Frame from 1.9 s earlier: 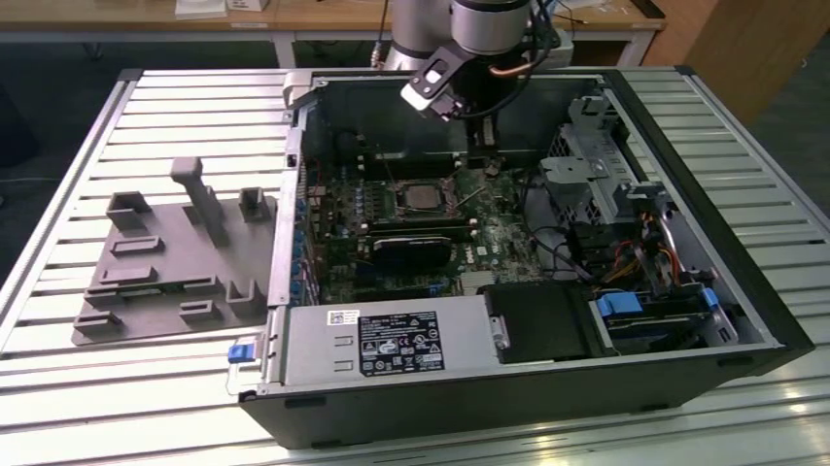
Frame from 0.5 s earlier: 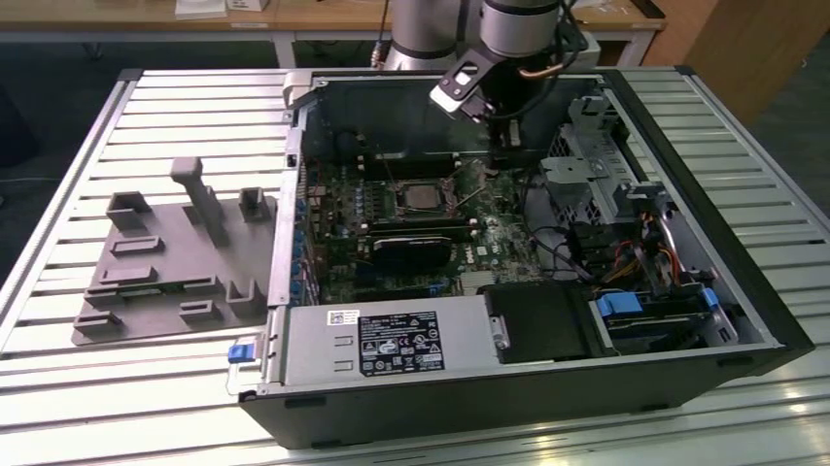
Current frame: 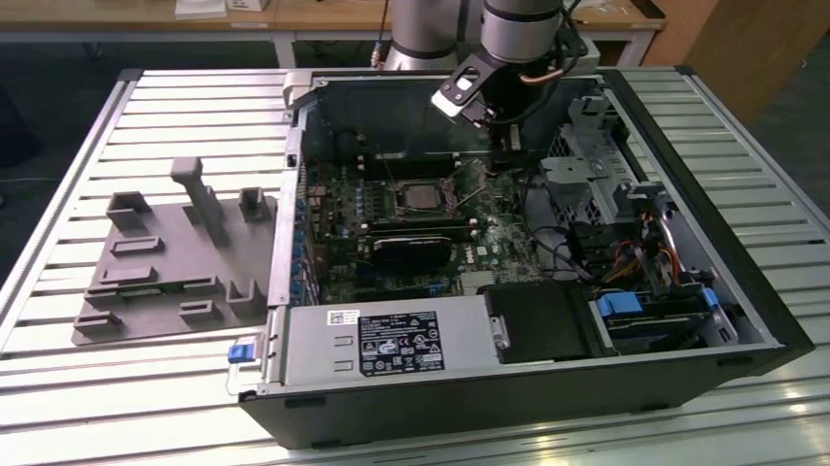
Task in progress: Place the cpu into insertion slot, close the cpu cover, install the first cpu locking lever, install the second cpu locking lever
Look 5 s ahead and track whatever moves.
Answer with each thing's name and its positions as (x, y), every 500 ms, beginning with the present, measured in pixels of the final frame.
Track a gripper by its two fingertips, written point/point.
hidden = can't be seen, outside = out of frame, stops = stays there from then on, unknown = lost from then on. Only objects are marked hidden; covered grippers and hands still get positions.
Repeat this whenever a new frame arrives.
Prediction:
metal CPU locking lever: (468, 197) (468, 197) (468, 197) (468, 197) (466, 194) (463, 191) (460, 189) (458, 186) (453, 184) (448, 184) (443, 184)
gripper: (495, 176)/(495, 175) (493, 180)/(493, 180) (493, 181)/(493, 181) (488, 181)/(488, 181) (479, 182)/(479, 182) (473, 182)/(473, 182) (472, 182)/(472, 182) (465, 183)/(464, 183) (459, 183)/(459, 183) (454, 183)/(453, 183) (450, 184)/(450, 184)

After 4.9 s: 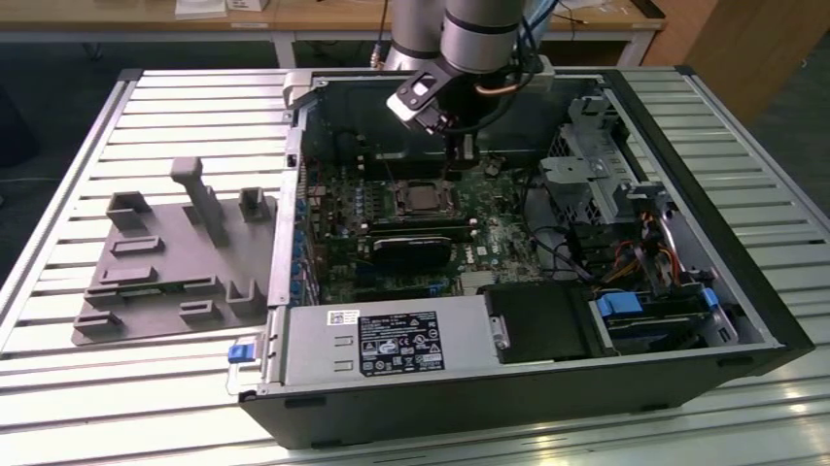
metal CPU locking lever: (444, 184) (440, 185) (437, 188) (434, 191) (431, 195) stops
gripper: (451, 184)/(451, 184) (447, 185)/(447, 185) (442, 187)/(442, 187) (438, 190)/(438, 190) (432, 192)/(432, 192) stops

